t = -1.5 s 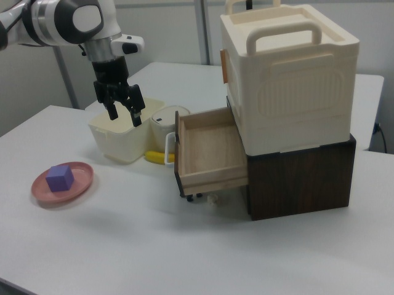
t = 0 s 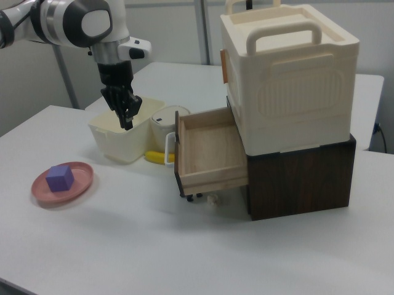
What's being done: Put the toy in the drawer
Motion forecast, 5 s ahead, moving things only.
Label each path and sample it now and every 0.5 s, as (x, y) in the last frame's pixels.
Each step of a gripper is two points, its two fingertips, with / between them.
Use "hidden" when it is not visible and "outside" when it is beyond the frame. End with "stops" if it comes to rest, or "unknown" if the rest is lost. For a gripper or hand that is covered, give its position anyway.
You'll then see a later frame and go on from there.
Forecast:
black and white panda toy: (191, 191) (191, 191) (191, 191) (191, 191) (191, 191) (191, 191) (188, 188) (172, 177) (155, 166) (139, 155) (125, 146)
gripper: (130, 129)/(126, 127) (138, 143)/(127, 138) (151, 175)/(133, 169) (154, 187)/(139, 179) (172, 196)/(160, 186) (180, 208)/(172, 194) (188, 200)/(181, 186) (196, 195)/(192, 189) (172, 191)/(171, 190) (144, 162)/(144, 161) (132, 156)/(131, 155)

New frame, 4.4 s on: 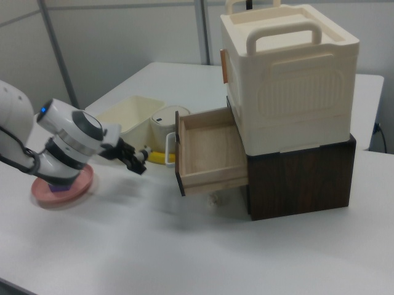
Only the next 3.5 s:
black and white panda toy: (142, 156) (125, 148) (134, 132) (144, 116) (179, 144) (201, 161) stops
gripper: (148, 168)/(147, 167) (134, 156)/(133, 155) (120, 155)/(120, 155) (141, 129)/(140, 129) (183, 138)/(179, 136) (205, 150)/(190, 138) (151, 135)/(134, 126) (142, 127)/(118, 122)

